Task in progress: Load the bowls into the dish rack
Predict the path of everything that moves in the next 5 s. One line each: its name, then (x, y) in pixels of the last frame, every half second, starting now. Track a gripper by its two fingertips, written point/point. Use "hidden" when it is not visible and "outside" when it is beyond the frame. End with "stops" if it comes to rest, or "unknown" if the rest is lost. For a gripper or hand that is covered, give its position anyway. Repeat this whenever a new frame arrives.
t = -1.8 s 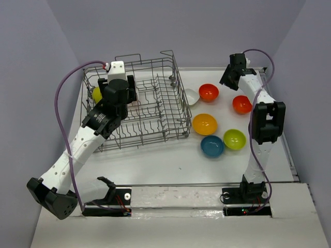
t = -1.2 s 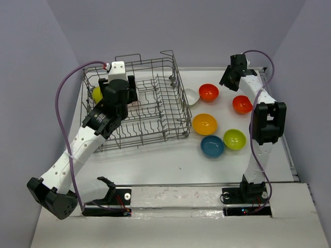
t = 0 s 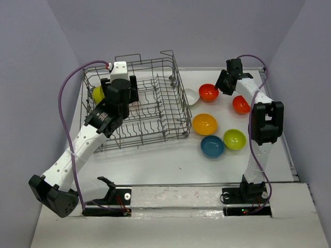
red-orange bowl: (208, 92) (208, 92) (209, 92) (210, 90) (209, 75) (191, 56) (162, 71) (161, 68) (159, 71) (157, 72) (156, 72)
robot's left gripper: (115, 89)/(131, 88) (115, 90)/(132, 88) (115, 90)/(132, 89) (115, 90)/(132, 89) (120, 87)/(136, 86) (126, 69)/(143, 67) (129, 70)/(146, 68) (131, 72)/(147, 71) (134, 74)/(150, 73) (139, 74)/(146, 73) (143, 73)/(143, 72)
robot's right gripper: (216, 90)/(223, 93) (216, 93)/(223, 96) (215, 96)/(221, 98) (218, 95)/(218, 95) (223, 77)/(223, 77) (200, 59)/(200, 59) (174, 71)/(174, 71) (171, 67)/(171, 67) (169, 70)/(169, 70) stops

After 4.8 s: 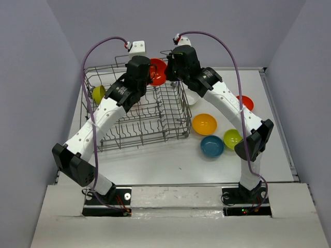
red-orange bowl: (156, 72) (156, 72) (156, 72) (156, 72) hidden hidden (141, 71) (141, 74) (142, 75) (143, 76) (143, 78)
robot's left gripper: (143, 73)/(144, 73) (143, 73)/(143, 72) (143, 73)/(143, 72) (142, 73)/(142, 73) (139, 73)/(140, 72) (134, 68)/(134, 68) (133, 73)/(134, 73) (135, 73)/(135, 73) (139, 71)/(139, 71) (139, 73)/(139, 73) (139, 76)/(139, 76)
robot's right gripper: (167, 71)/(167, 71) (167, 71)/(167, 71) (167, 71)/(167, 71) (164, 71)/(169, 71) (168, 67)/(180, 67) (201, 63)/(215, 64) (212, 73)/(226, 75) (211, 77)/(224, 79) stops

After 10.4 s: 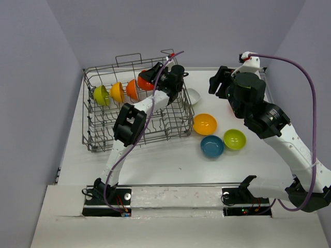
robot's left gripper: (139, 75)/(142, 77) (140, 76)/(144, 78) (140, 75)/(143, 78) (135, 65)/(140, 67) (138, 61)/(147, 61) (136, 76)/(142, 75) (137, 79)/(143, 78) (136, 81)/(142, 80) stops

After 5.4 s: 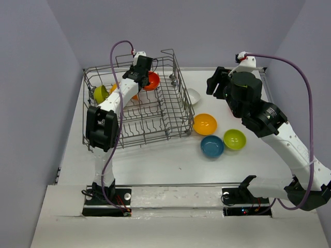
red-orange bowl: (150, 81) (147, 80) (144, 79) (141, 79) (138, 78) (137, 78) (137, 78) stops
robot's left gripper: (138, 83)/(143, 82) (139, 81)/(139, 81) (138, 78)/(138, 78) (138, 74)/(138, 74) (134, 77)/(134, 77) (135, 76)/(135, 76) (140, 73)/(140, 73) (142, 77)/(142, 77) stops

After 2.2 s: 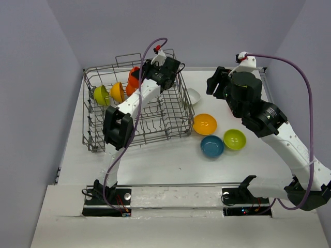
robot's left gripper: (133, 74)/(133, 74) (139, 76)/(139, 76) (141, 76)/(141, 76) (142, 77)/(142, 77) (142, 77)/(142, 77) (142, 77)/(142, 77) (143, 77)/(143, 77) (143, 76)/(143, 76) (143, 74)/(143, 74) stops

